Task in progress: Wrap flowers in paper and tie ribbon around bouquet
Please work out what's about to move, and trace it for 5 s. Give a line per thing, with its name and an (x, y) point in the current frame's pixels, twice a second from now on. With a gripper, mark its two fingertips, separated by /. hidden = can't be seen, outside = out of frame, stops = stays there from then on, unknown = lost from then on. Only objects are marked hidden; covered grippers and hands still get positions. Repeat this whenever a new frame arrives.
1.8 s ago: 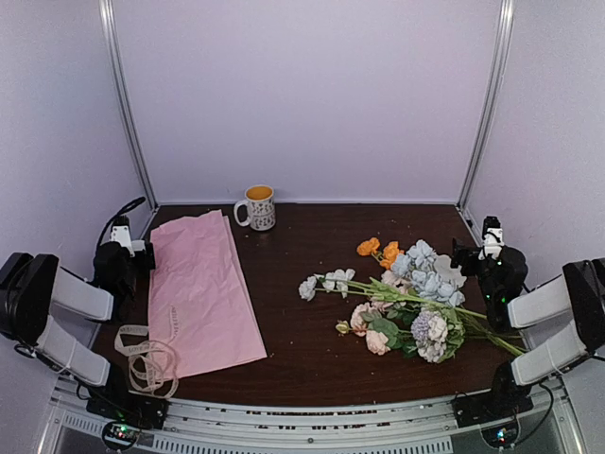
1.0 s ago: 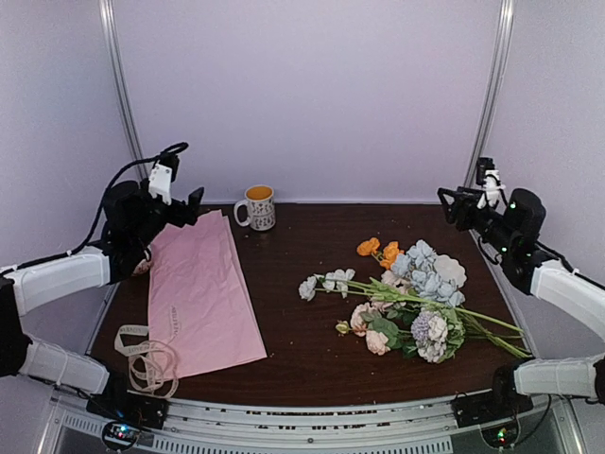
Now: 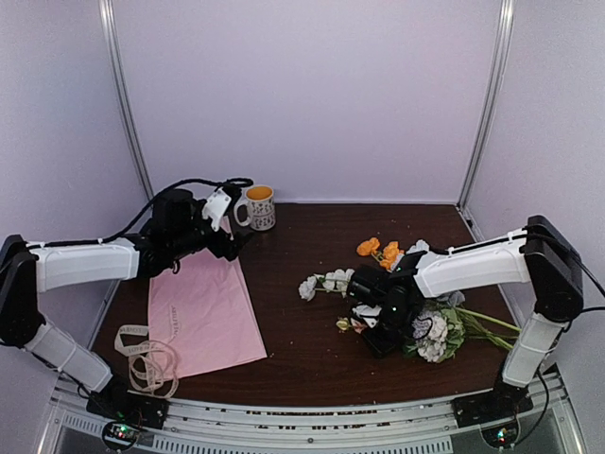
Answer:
white mug with yellow interior: (257, 208) (257, 208) (257, 208) (253, 207) (243, 203) (232, 200) stops
stem of small white flowers: (388, 295) (400, 282) (413, 268) (419, 261) (416, 262) (417, 262) (429, 258) stops
blue flower stem: (439, 286) (448, 280) (457, 275) (463, 271) (463, 271) (463, 271) (468, 266) (471, 262) stops
orange flower stem: (421, 284) (430, 278) (439, 273) (444, 270) (444, 270) hidden (452, 268) (459, 265) stops
leafy lilac and white flower bunch: (442, 335) (444, 324) (445, 313) (446, 306) (446, 306) (447, 306) (451, 302) (453, 294) stops
peach rose stem: (402, 331) (411, 315) (420, 299) (424, 289) (423, 291) (423, 291) (430, 284) (433, 279) hidden hidden hidden
white scalloped bowl: hidden hidden hidden (462, 265) (462, 265) (463, 265) (468, 263) (474, 260) stops
robot's left gripper: (226, 211)/(252, 233) (234, 207)/(260, 225) (269, 212)/(280, 229) (275, 215)/(278, 227) (258, 210)/(260, 222) (246, 207)/(249, 219) (258, 210)/(263, 221) (238, 200)/(248, 211) (189, 250)/(214, 259) (182, 283)/(207, 289) (188, 296)/(212, 301)
robot's right gripper: (378, 355)/(379, 354) (390, 306)/(391, 306) (412, 278)/(413, 278) (407, 275)/(407, 275) (395, 278)/(396, 278) (395, 294)/(396, 293) (425, 278)/(426, 277) (395, 263)/(396, 263) (255, 286)/(276, 285) (239, 312)/(248, 313) (225, 306)/(235, 311)

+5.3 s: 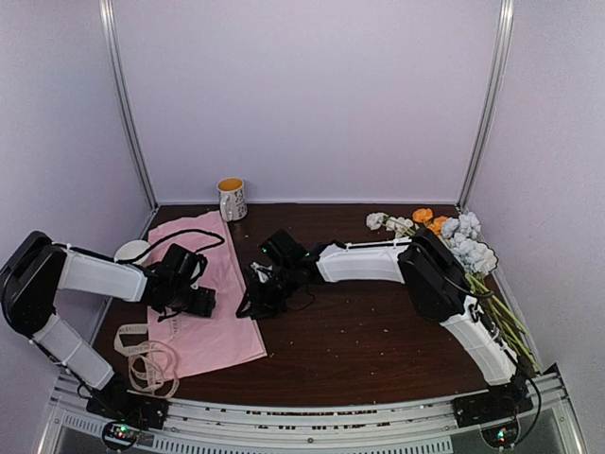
pink wrapping paper: (199, 298) (230, 306) (288, 211) (300, 256) (308, 289) (306, 292) (297, 298) (296, 304) (304, 307) stops
robot's left gripper: (191, 299)/(214, 303) (174, 256)/(199, 259) (169, 239)/(196, 241) (184, 234)/(209, 229) (196, 274)/(219, 263) (202, 287)/(216, 278) (208, 282)/(208, 282) (209, 281)/(210, 281) (225, 285)/(225, 285) (208, 291)/(226, 288) (185, 257)/(211, 260)
robot's right gripper: (239, 316)/(245, 318) (243, 286)/(243, 287) (335, 185)/(336, 185) (258, 336)/(258, 335) (235, 340)/(235, 339) (226, 338)/(227, 337) (263, 313)/(277, 301) (357, 253)/(383, 254) (376, 266)/(400, 265) (441, 247)/(462, 242) (488, 262)/(511, 247)

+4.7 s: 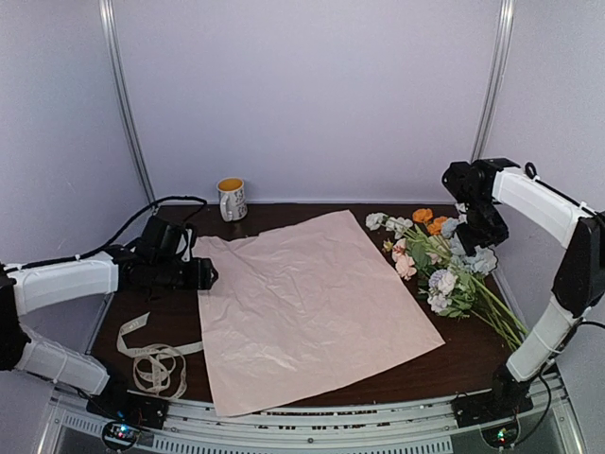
stem of small white flowers: (431, 255) (431, 255) (431, 255) (431, 229) (431, 193) (425, 168) (386, 203) (348, 238) (322, 261) stops
robot's left gripper: (193, 276)/(217, 275) (203, 270)/(226, 276) (213, 285)/(235, 294) (215, 282)/(236, 290) (216, 280)/(237, 288) (218, 272)/(240, 280) (209, 233)/(233, 243) (207, 245)/(232, 259) stops
robot's right gripper: (473, 253)/(495, 243) (494, 285)/(513, 268) (485, 293)/(495, 283) (488, 294)/(491, 290) (491, 280)/(492, 279) (461, 211)/(463, 210) (301, 256)/(302, 256) (315, 266)/(343, 276) (467, 249)/(498, 234) (482, 281)/(497, 276) (482, 292)/(490, 290)

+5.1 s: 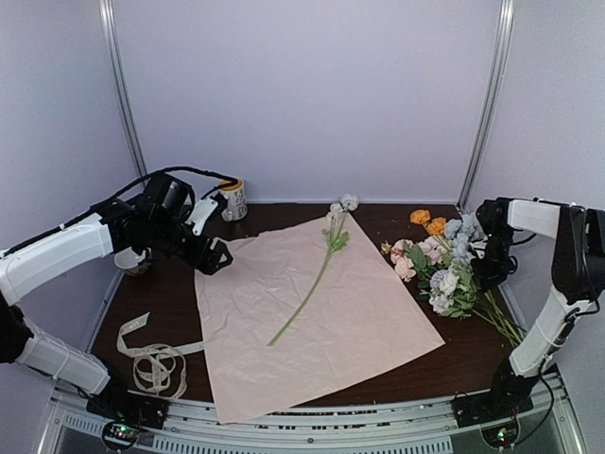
blue flower stem: (474, 259) (490, 224) (346, 190) (282, 179) (299, 185) (311, 241) (300, 253) stops
orange flower stem: (460, 265) (460, 265) (460, 265) (460, 265) (460, 265) (460, 265) (460, 265) (461, 263) (464, 246) (488, 186) (390, 153)
robot's left gripper: (206, 245)/(231, 261) (206, 245)/(231, 261) (237, 233)/(250, 252) (269, 232)/(271, 238) (294, 232)/(294, 232) (296, 267)/(310, 267) (262, 232)/(287, 240) (228, 240)/(251, 260) stops
robot's right gripper: (485, 289)/(489, 288) (494, 255)/(496, 254) (333, 179)/(334, 179) (266, 207)/(267, 206) (340, 191)/(368, 186) (461, 242)/(488, 236) (485, 276)/(504, 271) (484, 301)/(496, 297) (488, 291)/(490, 290) (515, 221)/(517, 221) (381, 192)/(383, 193)

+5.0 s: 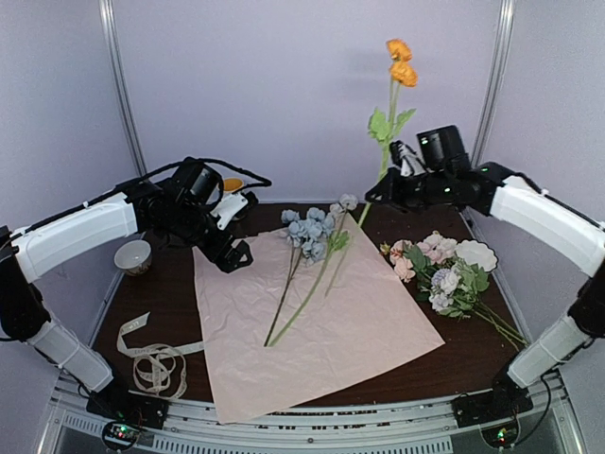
orange flower stem: (382, 151) (297, 235) (316, 258) (322, 259) stops
leafy lilac and white flower bunch: (457, 290) (457, 290) (457, 290) (457, 293) (459, 289) (462, 262) (399, 239) (315, 218) (314, 233) (319, 251) (321, 259)
robot's right gripper: (366, 198)/(367, 199) (292, 259)/(295, 261) (377, 210)/(397, 208) (488, 318)/(502, 299) (481, 310)/(486, 303) (486, 282)/(487, 281) (427, 187)/(428, 186) (297, 219)/(298, 219) (310, 250)/(314, 251) (380, 236)/(399, 224) (475, 288)/(491, 281)

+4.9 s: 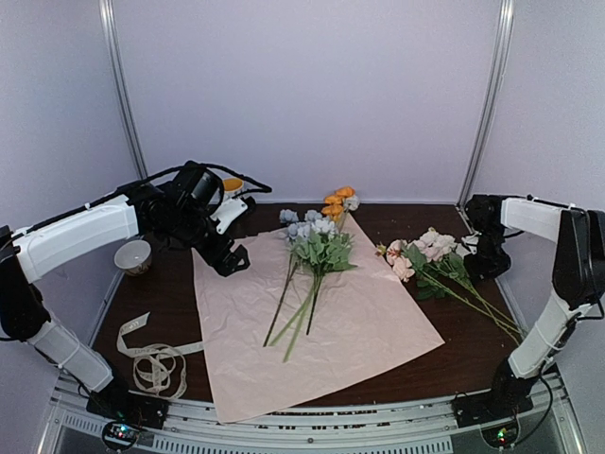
leafy lilac and white flower bunch: (321, 259) (321, 259) (321, 259) (323, 260) (327, 261) (333, 263) stops
cream rose stem: (459, 275) (459, 275) (461, 273) (417, 206) (353, 183) (311, 236) (282, 274) stops
peach rose stem: (433, 278) (433, 278) (433, 278) (433, 278) (433, 278) (433, 278) (433, 278) (433, 278) (436, 270) (408, 182) (352, 131)
robot's left gripper: (223, 240)/(247, 265) (223, 240)/(247, 265) (223, 240)/(247, 265) (223, 240)/(247, 266) (233, 245)/(255, 268) (235, 243)/(256, 264) (234, 243)/(255, 264) (232, 243)/(254, 265) (231, 243)/(253, 265) (232, 241)/(254, 263) (255, 216)/(265, 244)
robot's right gripper: (473, 285)/(490, 277) (479, 300)/(485, 297) (481, 296)/(482, 295) (452, 243)/(454, 242) (285, 235)/(286, 236) (288, 254)/(306, 257) (424, 251)/(443, 246) (453, 297)/(469, 289) (454, 298)/(456, 296) (443, 233)/(444, 232) (305, 192)/(306, 191)

